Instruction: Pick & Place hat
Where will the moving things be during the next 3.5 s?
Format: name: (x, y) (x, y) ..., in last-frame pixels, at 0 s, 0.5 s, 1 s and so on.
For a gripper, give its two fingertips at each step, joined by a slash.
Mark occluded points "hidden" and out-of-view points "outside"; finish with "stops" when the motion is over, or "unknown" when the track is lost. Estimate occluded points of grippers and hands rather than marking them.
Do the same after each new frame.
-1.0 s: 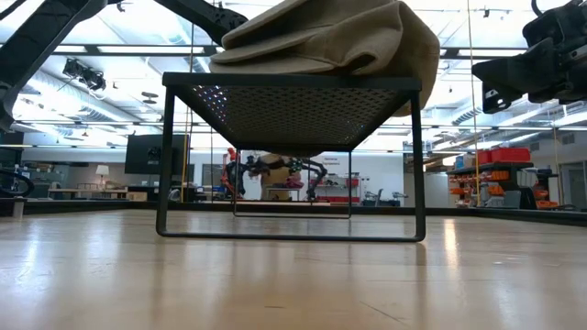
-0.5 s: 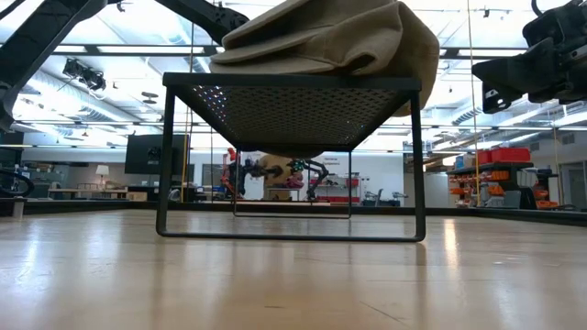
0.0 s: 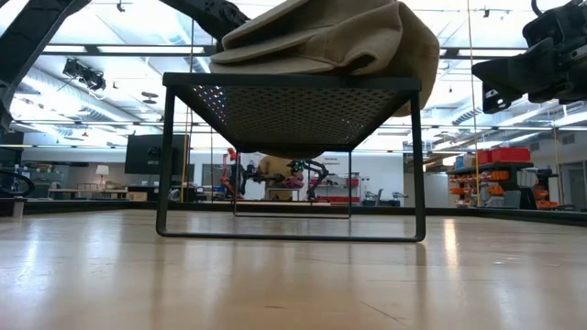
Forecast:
robot's left gripper: (292, 115)/(292, 115) (280, 78)/(280, 78) (254, 36)/(254, 36) (221, 19)/(221, 19) (196, 37)/(196, 37) (165, 60)/(165, 59) (143, 72)/(143, 72) (126, 63)/(125, 63)

